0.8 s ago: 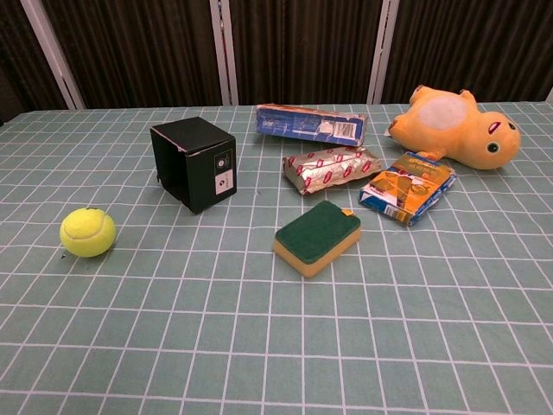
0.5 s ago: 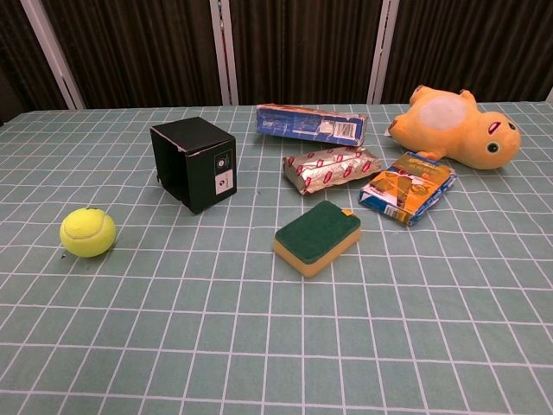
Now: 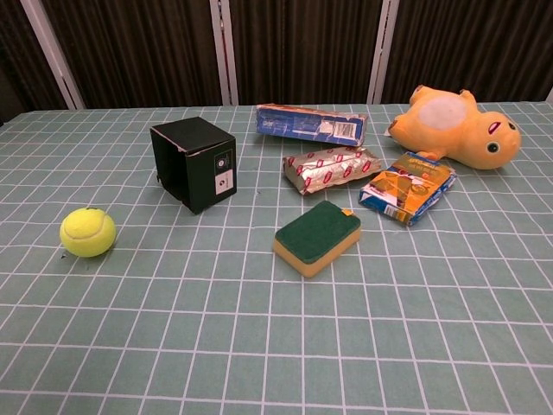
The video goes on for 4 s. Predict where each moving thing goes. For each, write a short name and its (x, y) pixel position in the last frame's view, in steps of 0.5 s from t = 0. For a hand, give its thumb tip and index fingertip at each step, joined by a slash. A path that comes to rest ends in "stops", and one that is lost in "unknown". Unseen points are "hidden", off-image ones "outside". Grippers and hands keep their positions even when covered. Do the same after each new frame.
yellow tennis ball: (87, 233) (87, 233) (87, 233) (115, 215) (134, 208) (152, 201) (174, 184) (182, 175) (195, 169)
robot hand: outside outside (23, 285)/(13, 276) (61, 271)/(52, 262) (86, 254)/(79, 245) (103, 240)/(94, 232) (137, 227)/(135, 217) (148, 212)/(155, 198) (143, 217)/(181, 192)

